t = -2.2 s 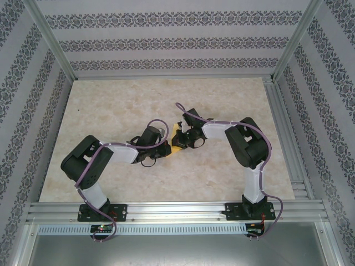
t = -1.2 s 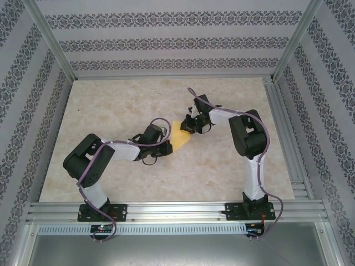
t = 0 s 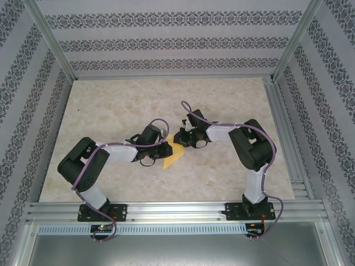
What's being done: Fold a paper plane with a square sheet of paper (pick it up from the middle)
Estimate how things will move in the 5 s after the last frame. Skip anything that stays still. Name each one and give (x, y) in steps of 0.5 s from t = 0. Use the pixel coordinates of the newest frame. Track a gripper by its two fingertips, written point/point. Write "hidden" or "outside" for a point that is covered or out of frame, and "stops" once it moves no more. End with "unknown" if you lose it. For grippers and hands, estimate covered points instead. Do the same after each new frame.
yellow folded paper: (174, 149) (174, 149) (174, 149) (173, 149) (172, 149) (171, 149) (170, 148) (169, 143) (168, 125) (166, 124) (165, 122)
robot's left gripper: (170, 153)/(172, 153) (170, 153)/(171, 153) (169, 154)/(169, 154) (169, 154)/(169, 154) (165, 153)/(169, 152) (158, 152)/(164, 150) (154, 155)/(161, 152) (149, 151)/(160, 144) (156, 142)/(165, 134) (160, 130)/(163, 126) (160, 129)/(161, 127)
robot's right gripper: (173, 143)/(175, 143) (173, 142)/(174, 143) (174, 142)/(176, 142) (178, 135)/(180, 136) (183, 127)/(187, 129) (173, 140)/(179, 142) (168, 143)/(172, 144) (167, 134)/(167, 134) (166, 119)/(167, 120) (166, 115)/(166, 115) (166, 115)/(166, 115)

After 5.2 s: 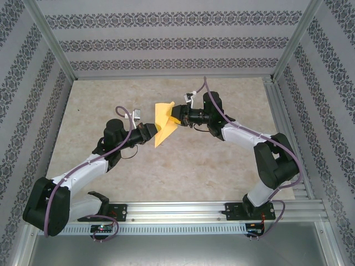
yellow folded paper: (165, 122) (156, 120) (155, 124) (160, 134) (164, 135) (164, 135) (164, 136) (170, 142) stops
robot's left gripper: (160, 128)/(161, 128) (152, 123)/(152, 123) (150, 130)/(151, 130) (159, 139)/(166, 142) (139, 134)/(156, 132) (123, 145)/(140, 137) (124, 145)/(141, 137) (129, 145)/(145, 137) stops
robot's right gripper: (167, 114)/(168, 117) (191, 111)/(203, 116) (208, 120)/(222, 126) (212, 122)/(226, 129) (188, 127)/(200, 130) (152, 140)/(160, 140) (158, 145)/(165, 144) (168, 153)/(174, 151) (169, 140)/(177, 139) (167, 141)/(174, 140) (169, 144)/(177, 144)

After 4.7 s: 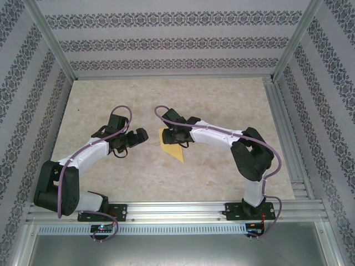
robot's left gripper: (129, 146)/(145, 137) (132, 145)/(147, 137) (147, 147)/(160, 139) (158, 150)/(165, 146) (162, 148)/(165, 146) (164, 146)/(166, 144) (165, 142)/(166, 141) stops
robot's right gripper: (166, 139)/(174, 139) (170, 146)/(177, 146) (171, 147)/(178, 147) (172, 145)/(177, 146) (172, 145)/(177, 146) (171, 145)/(177, 146) (173, 145)/(178, 145) (176, 140)/(185, 138) (174, 146)/(183, 140) (169, 152)/(176, 146) (171, 148)/(175, 144)

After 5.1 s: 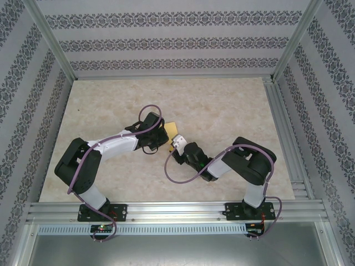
robot's left gripper: (166, 140)/(166, 140) (166, 141)/(166, 140) (155, 139)/(162, 133) (155, 140)/(162, 135) (160, 139)/(166, 136) (162, 142)/(168, 139) (164, 141)/(170, 138) (166, 143)/(171, 140) (165, 141)/(169, 138) stops

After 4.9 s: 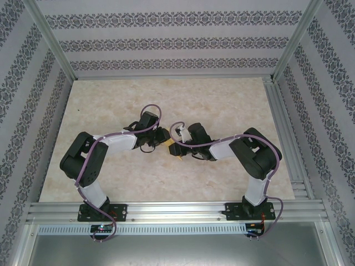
robot's left gripper: (165, 140)/(169, 138) (165, 140)/(169, 137) (166, 139)/(170, 136) (168, 141)/(172, 139) (168, 142)/(171, 141) (168, 142)/(171, 140) (168, 142)/(173, 140) (170, 138)/(176, 135) (171, 140)/(176, 138) (174, 142)/(178, 141) (173, 143)/(177, 141)
robot's right gripper: (168, 149)/(172, 148) (170, 148)/(171, 148) (171, 146)/(172, 147) (171, 147)/(172, 147) (170, 147)/(172, 147) (172, 149)/(175, 150) (175, 153)/(176, 153) (177, 152)/(177, 152) stops

